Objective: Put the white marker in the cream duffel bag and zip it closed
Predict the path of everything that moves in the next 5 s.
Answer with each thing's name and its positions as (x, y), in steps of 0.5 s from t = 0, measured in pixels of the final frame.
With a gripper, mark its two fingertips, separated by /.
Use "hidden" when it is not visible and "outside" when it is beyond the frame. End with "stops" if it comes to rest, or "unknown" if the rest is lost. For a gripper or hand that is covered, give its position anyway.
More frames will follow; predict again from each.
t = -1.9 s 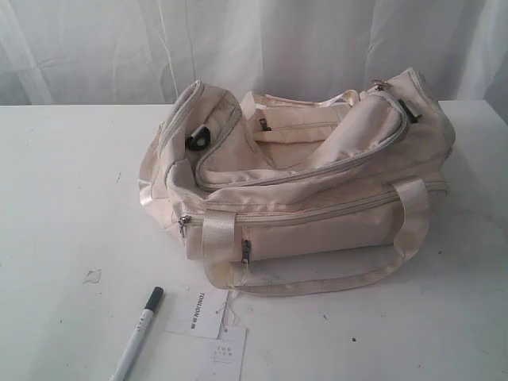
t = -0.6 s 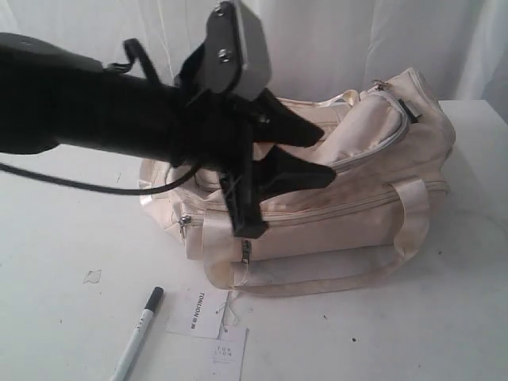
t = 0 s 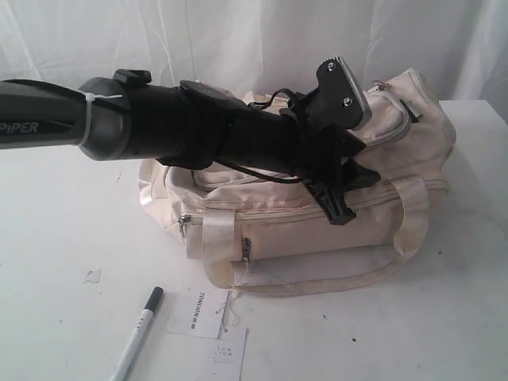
robot's left gripper: (360, 147)/(379, 183) (358, 125)/(387, 151) (369, 125)/(399, 160) (357, 151)/(370, 169) (362, 152)/(366, 158) (380, 164)/(384, 170) (377, 185)/(380, 192) (377, 187)/(379, 193) (361, 164)/(380, 205) (326, 110)/(364, 142) (325, 97)/(358, 126)
robot's right gripper: outside outside outside outside (483, 49)/(483, 49) (404, 48)/(406, 50) (372, 62)/(396, 72) (346, 93)/(369, 100) (360, 96)/(384, 100) (375, 88)/(402, 91) (381, 111)/(410, 115)

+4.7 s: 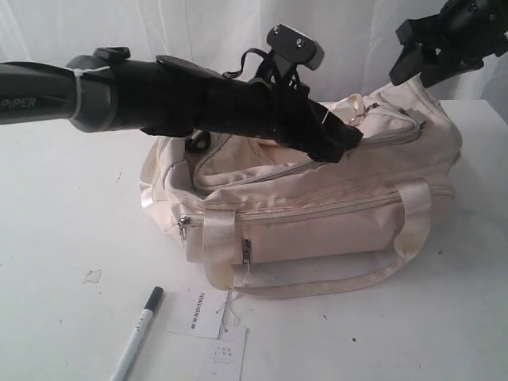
cream duffel bag: (303, 183) (303, 185) (303, 187) (303, 191) (303, 197) stops
robot's left gripper: (326, 113)/(363, 137) (312, 116)/(341, 148) (305, 114)/(334, 145) (324, 117)/(350, 147) (338, 150)/(356, 185) (361, 156)/(383, 189) (352, 157)/(375, 184) (369, 148)/(372, 151) (382, 182)/(384, 185) (382, 185)/(384, 188) (399, 157)/(400, 161)
robot's right gripper: (388, 82)/(417, 84) (379, 118)/(408, 122) (385, 142)/(402, 143) (395, 178)/(398, 179) (397, 186)/(400, 187) (399, 176)/(402, 176) (400, 174)/(403, 174) (400, 174)/(403, 174) (388, 133)/(426, 133) (394, 140)/(419, 140) (421, 121)/(425, 121)

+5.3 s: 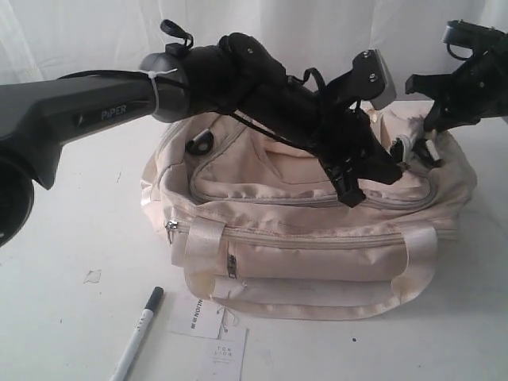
cream duffel bag: (306, 201) (307, 202) (304, 209) (299, 223) (298, 225) (297, 225) (305, 215) (311, 206) stops
robot's left gripper: (402, 174)/(403, 179) (397, 202)/(399, 206) (397, 204)/(399, 209) (370, 217)/(371, 220) (394, 205)/(395, 209) (395, 205)/(396, 208) (395, 192)/(396, 196) (344, 188)/(345, 191) (345, 204)/(346, 206) (382, 195)/(383, 197) (384, 193)/(385, 196)
robot's right gripper: (430, 126)/(435, 127) (439, 142)/(443, 143) (453, 140)/(459, 142) (486, 113)/(503, 117) (413, 126)/(449, 140) (400, 167)/(416, 172) (442, 144)/(446, 145) (473, 142)/(478, 144) (461, 136)/(478, 142) (459, 82)/(492, 95) (376, 126)/(412, 135)

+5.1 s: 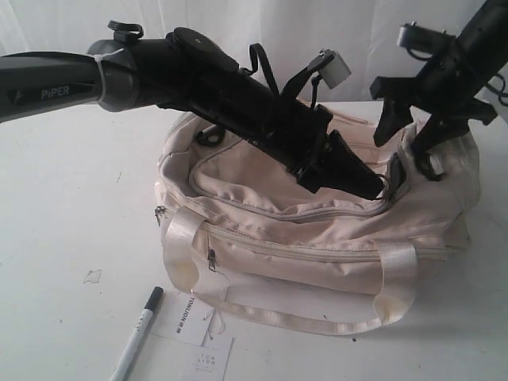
robot's left gripper: (384, 192)/(385, 194) (384, 190)/(385, 192) (374, 195)/(375, 198) (345, 199)/(346, 201) (365, 199)/(366, 201) (370, 189)/(371, 191) (370, 190)/(371, 192) (370, 190)/(371, 192) (370, 187)/(371, 188) (330, 176)/(332, 178) (337, 158)/(339, 158)
robot's right gripper: (374, 144)/(410, 152) (394, 166)/(396, 166) (418, 155)/(419, 155) (424, 150)/(425, 150) (406, 112)/(431, 106) (381, 157)/(384, 131) (379, 206)/(370, 171) (383, 212)/(374, 173) (365, 207)/(364, 203) (381, 189)/(383, 187) (378, 181)/(381, 179)

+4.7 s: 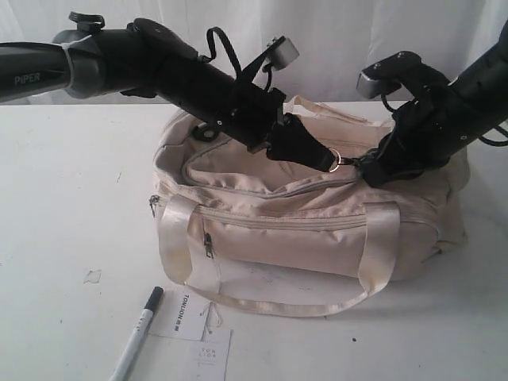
cream duffel bag: (307, 196) (311, 199) (313, 198) (314, 195) (320, 191) (316, 190) (318, 188) (323, 195) stops
robot's left gripper: (328, 165)/(330, 166) (366, 183)/(368, 184) (381, 179)/(383, 180) (382, 174)/(384, 175) (361, 186)/(364, 186) (358, 181)/(360, 181) (373, 168)/(375, 169) (371, 175)/(373, 176) (364, 212)/(365, 213) (364, 211)/(365, 213) (368, 210)/(369, 211)
robot's right gripper: (379, 184)/(382, 182) (391, 202)/(399, 192) (405, 210)/(418, 190) (410, 189)/(412, 188) (420, 188)/(421, 187) (397, 177)/(416, 172) (399, 142)/(435, 147) (403, 154)/(436, 156) (379, 160)/(413, 173) (374, 171)/(402, 183) (381, 165)/(382, 166)

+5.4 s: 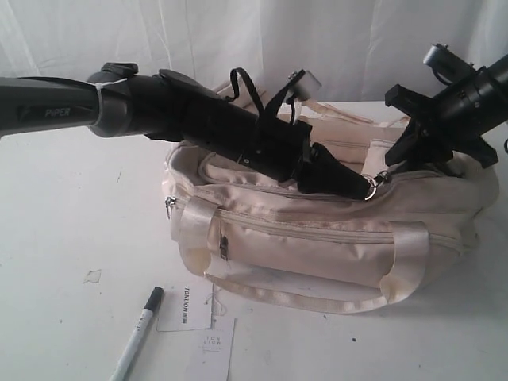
robot's left gripper: (371, 196)/(373, 197) (367, 200)/(369, 201) (344, 236)/(346, 238) (240, 166)/(242, 167) (189, 131)/(190, 131) (189, 133)/(190, 134) (187, 133)/(191, 135) (181, 132)/(195, 139) (261, 159)/(257, 186) (271, 193)/(265, 226) (274, 157)/(274, 194)
robot's right gripper: (393, 164)/(394, 165) (394, 167)/(395, 167) (410, 156)/(411, 156) (416, 149)/(418, 150) (412, 146)/(419, 147) (424, 113)/(459, 106) (334, 134)/(359, 114) (296, 157)/(314, 124) (295, 155)/(317, 124) (298, 177)/(319, 150) (304, 188)/(323, 162)

